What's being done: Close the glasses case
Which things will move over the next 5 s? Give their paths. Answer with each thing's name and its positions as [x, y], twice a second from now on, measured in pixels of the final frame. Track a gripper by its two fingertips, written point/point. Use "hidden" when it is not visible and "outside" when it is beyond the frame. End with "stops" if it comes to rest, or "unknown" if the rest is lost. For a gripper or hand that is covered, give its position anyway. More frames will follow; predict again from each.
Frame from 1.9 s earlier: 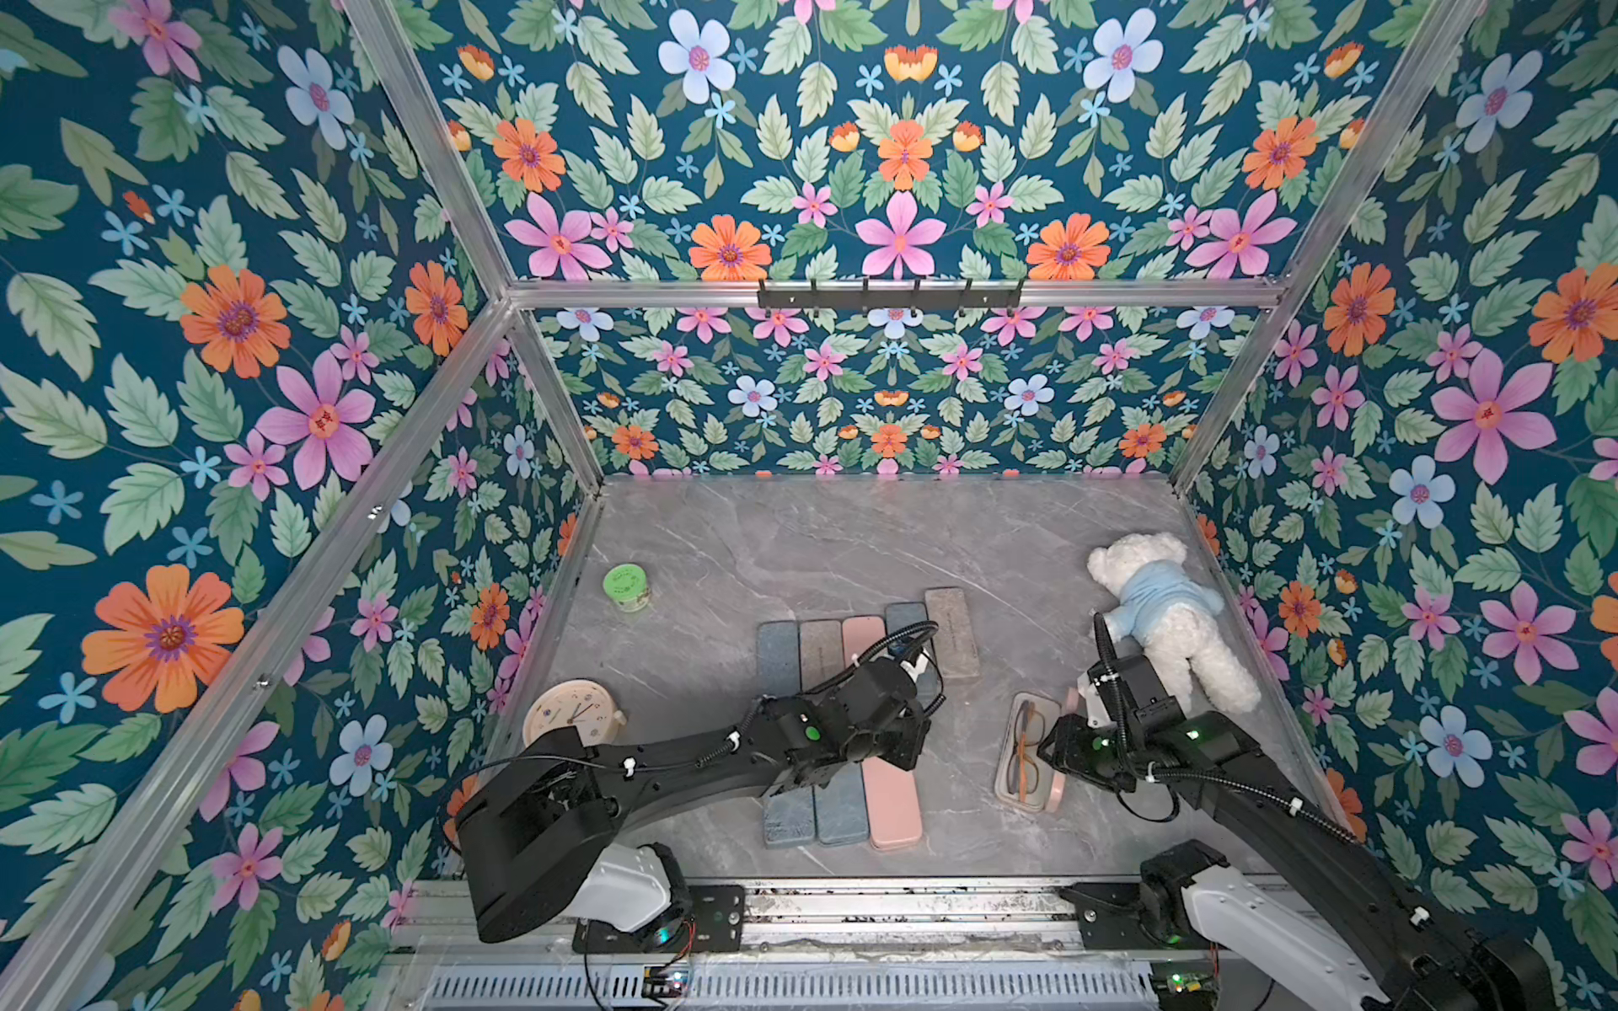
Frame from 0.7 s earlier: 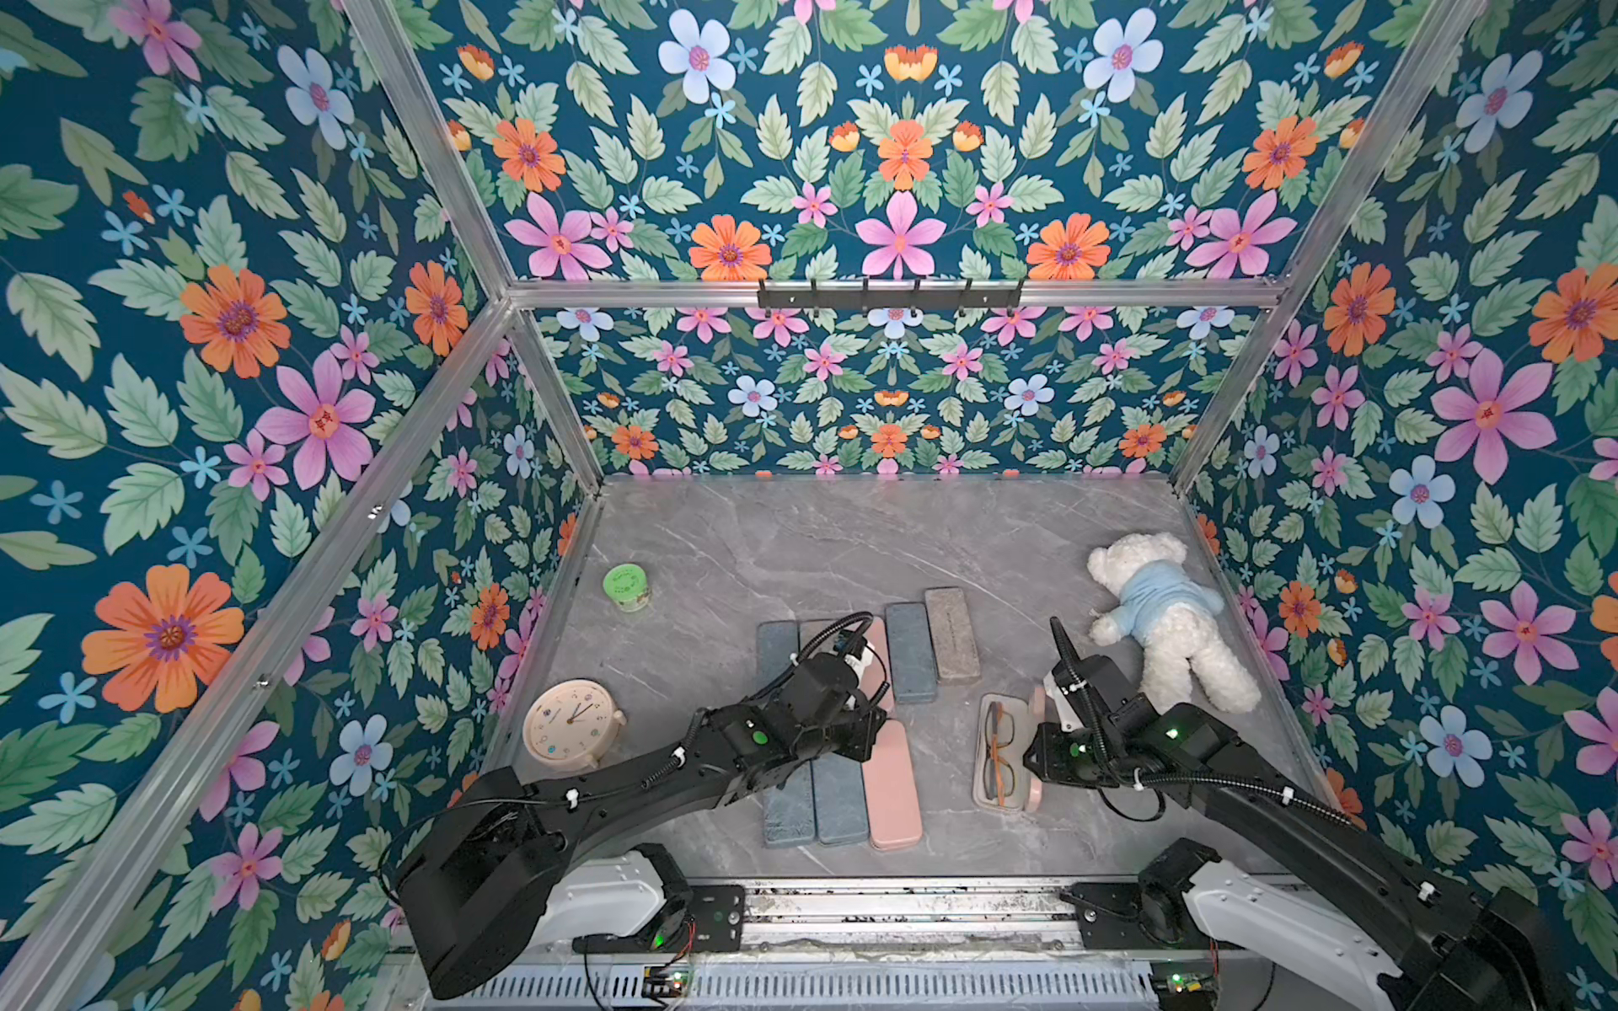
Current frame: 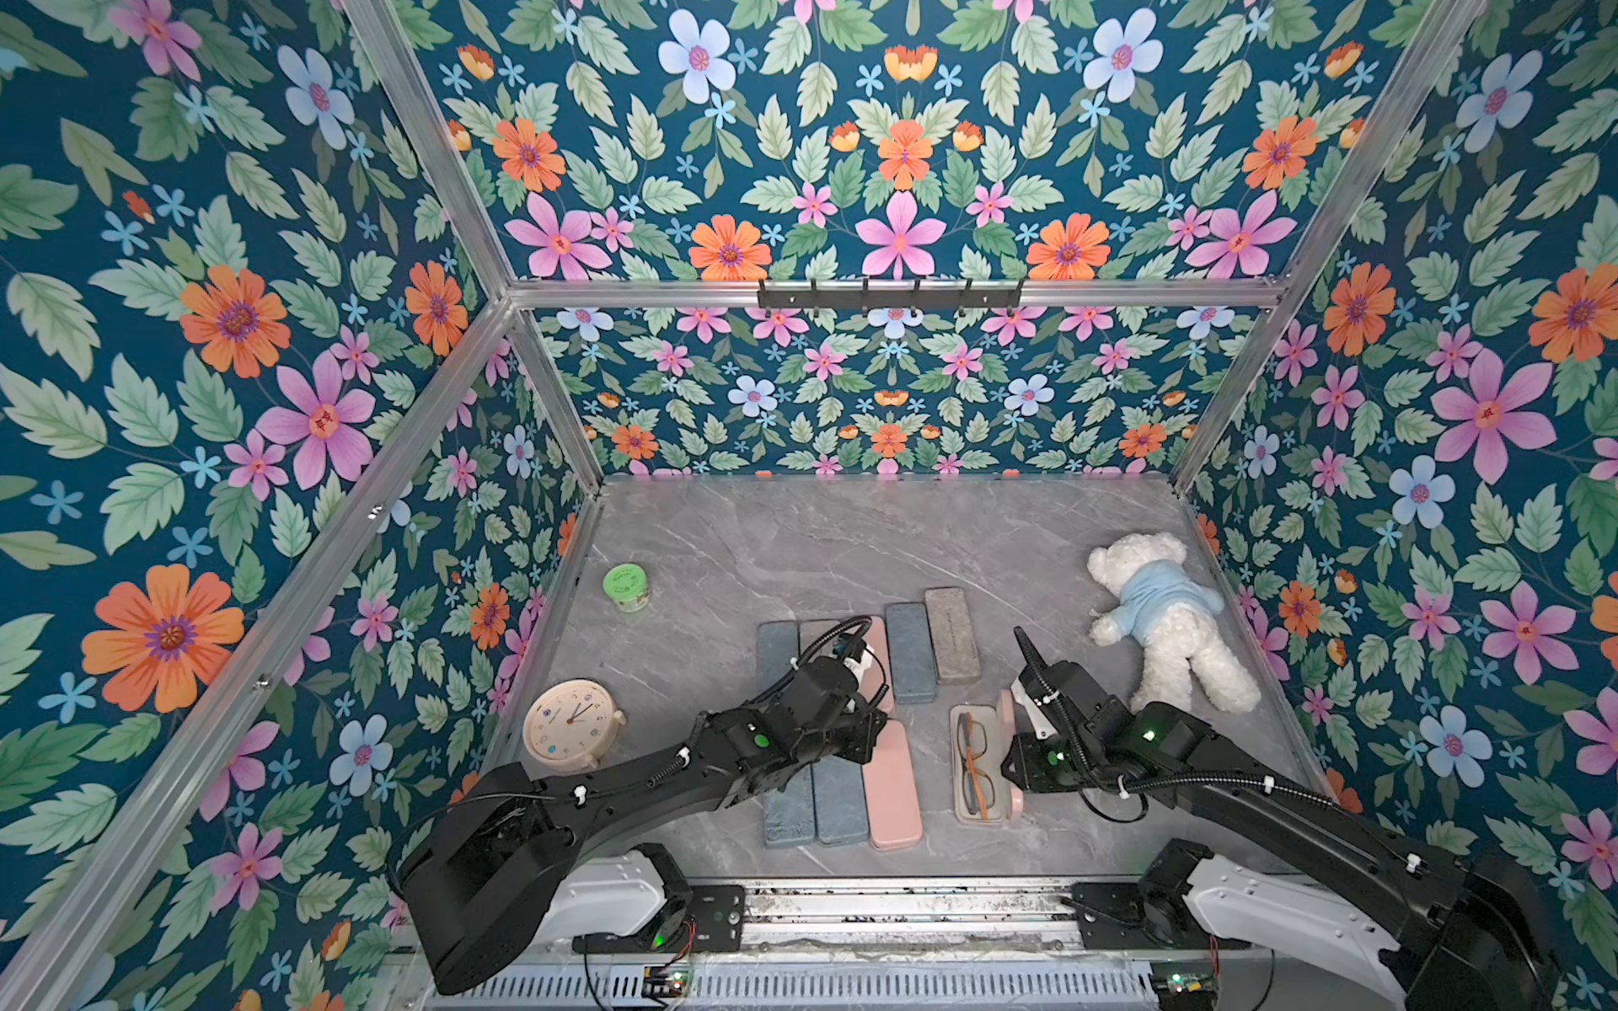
pink glasses case: [986, 758] [966, 758] stops
robot's right gripper: [1001, 773]/[1018, 772] [982, 770]/[997, 768] [974, 767]/[990, 765] [970, 765]/[986, 762] [966, 765]/[981, 761] [961, 764]/[978, 759] [967, 752]/[993, 748] stops

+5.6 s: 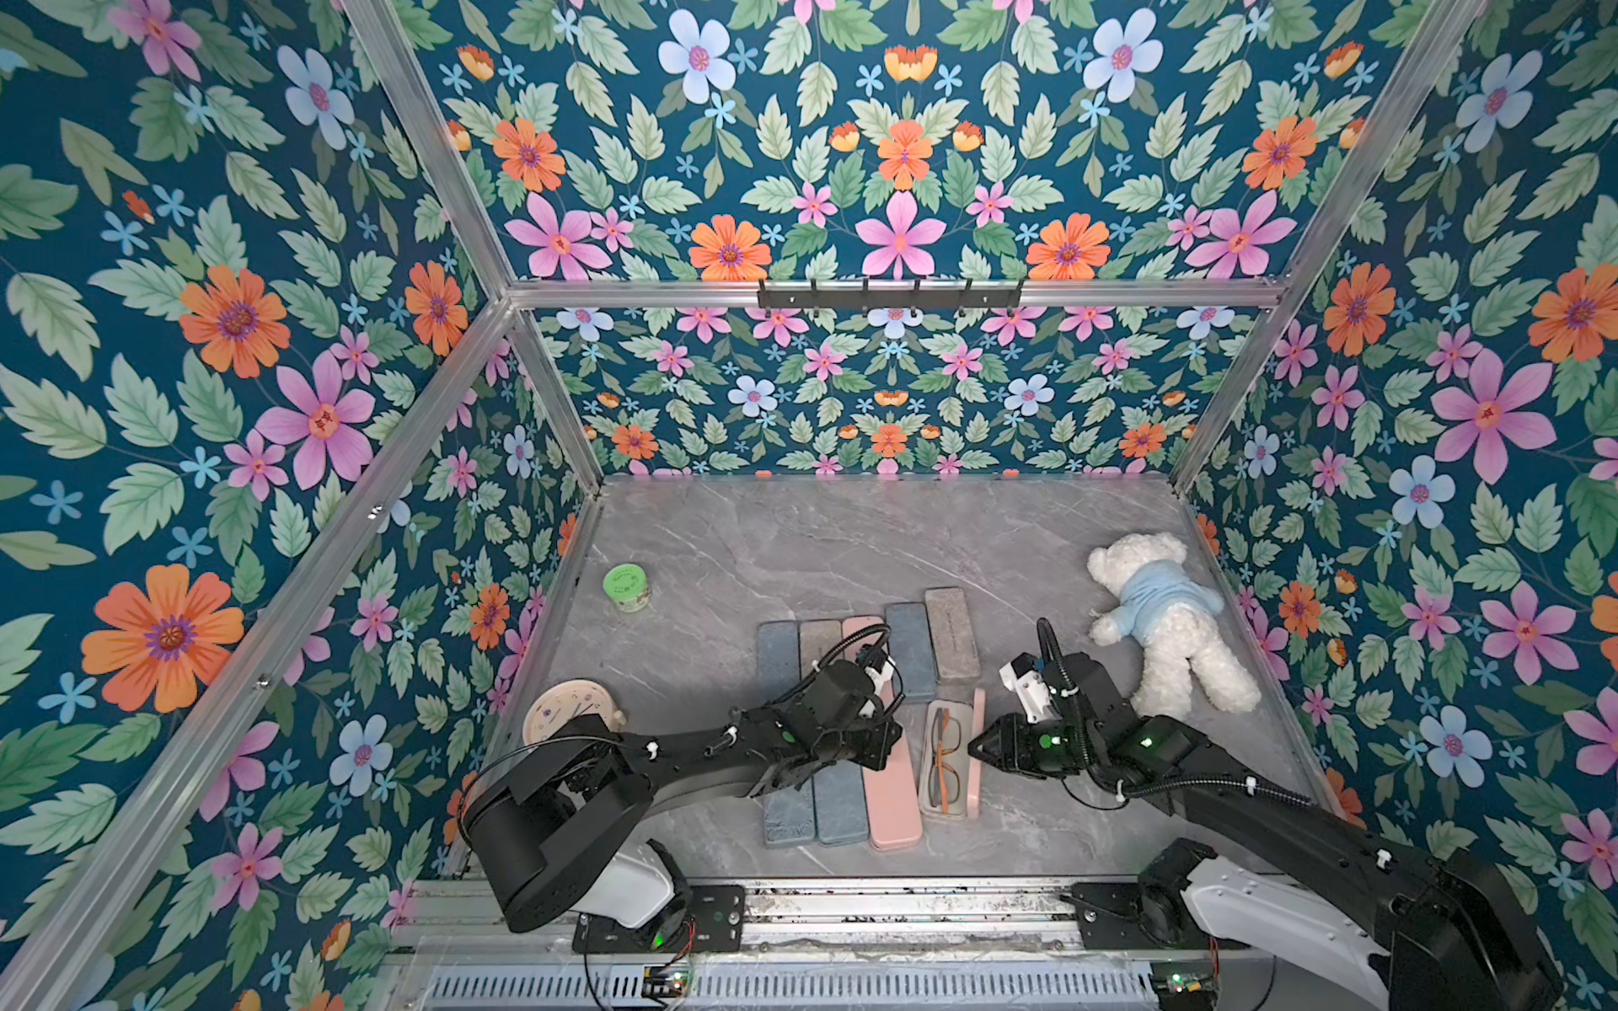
robot's left gripper: [892, 730]/[900, 733] [893, 731]/[901, 733] [894, 732]/[902, 734] [894, 732]/[902, 734] [896, 721]/[904, 724] [881, 700]/[902, 707] [865, 710]/[887, 717] [864, 712]/[885, 718] [775, 653]/[838, 655] [631, 663]/[698, 647] [614, 639]/[677, 623]
robot's right gripper: [967, 750]/[981, 754] [963, 750]/[976, 753] [957, 748]/[969, 751] [948, 746]/[963, 750] [945, 737]/[971, 743] [954, 728]/[981, 737] [940, 723]/[961, 728] [933, 734]/[956, 742] [1006, 653]/[1048, 670] [1123, 632]/[1175, 665] [1114, 597]/[1177, 614]

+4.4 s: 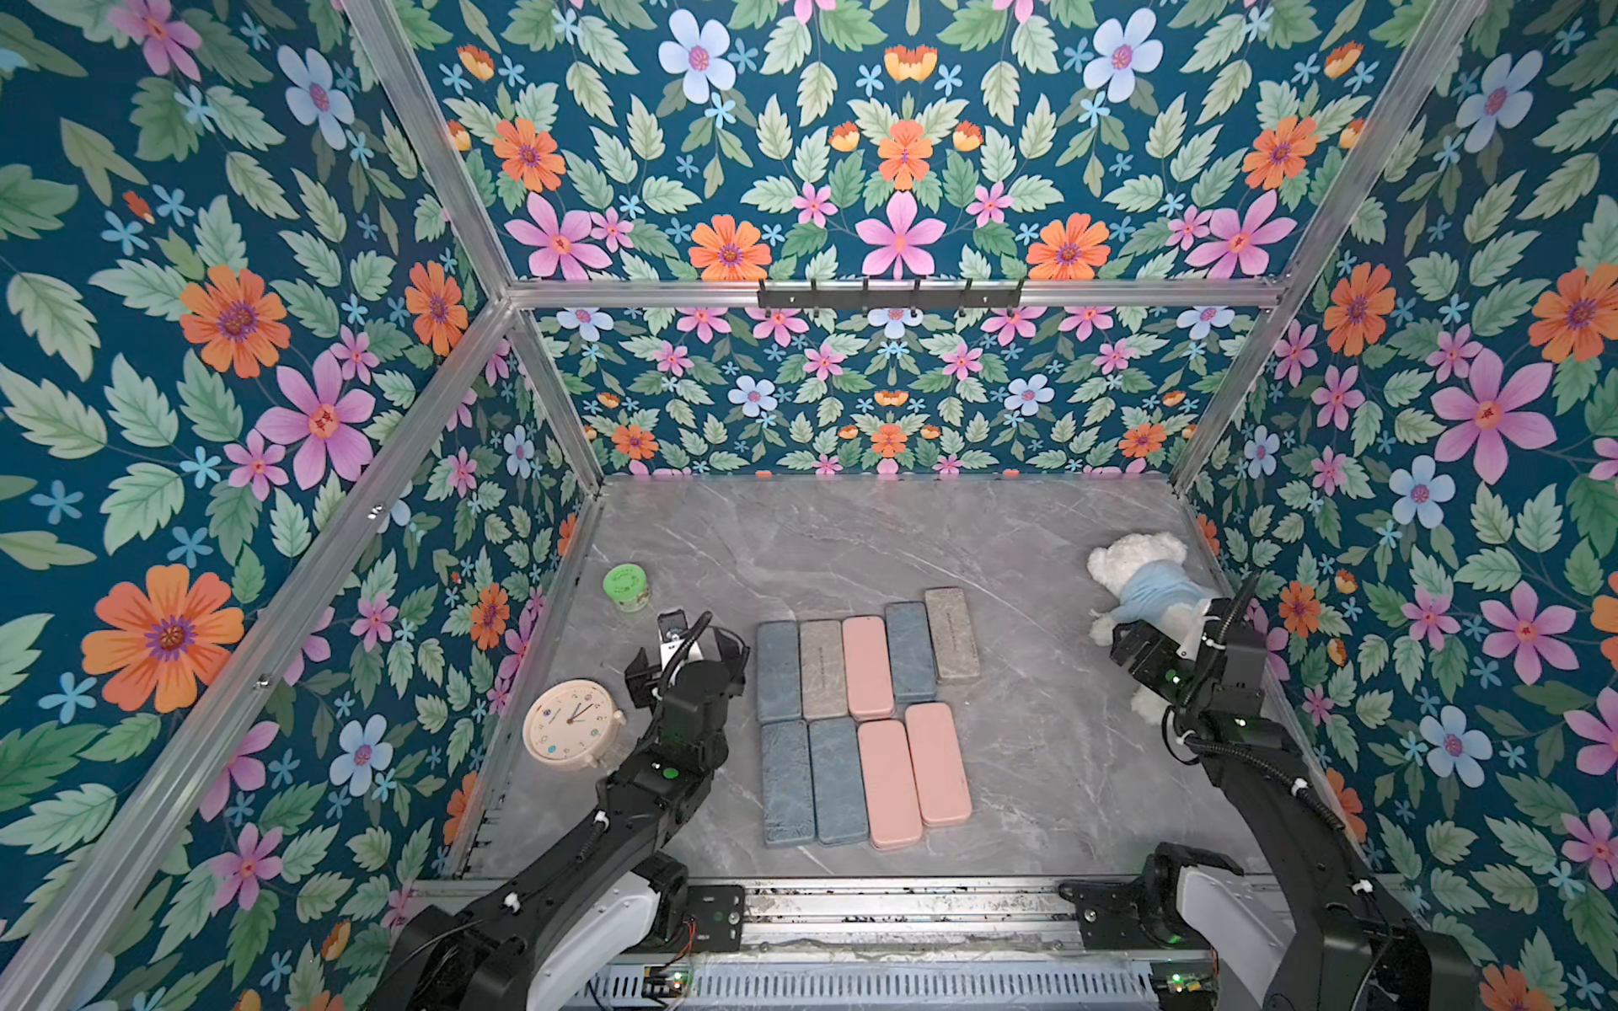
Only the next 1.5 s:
robot's left gripper: [645, 649]/[712, 632] [620, 640]/[683, 626] [626, 618]/[687, 606] [629, 620]/[690, 609]
robot's right gripper: [1116, 628]/[1165, 663] [1109, 608]/[1170, 626] [1101, 621]/[1162, 638] [1085, 618]/[1145, 629]

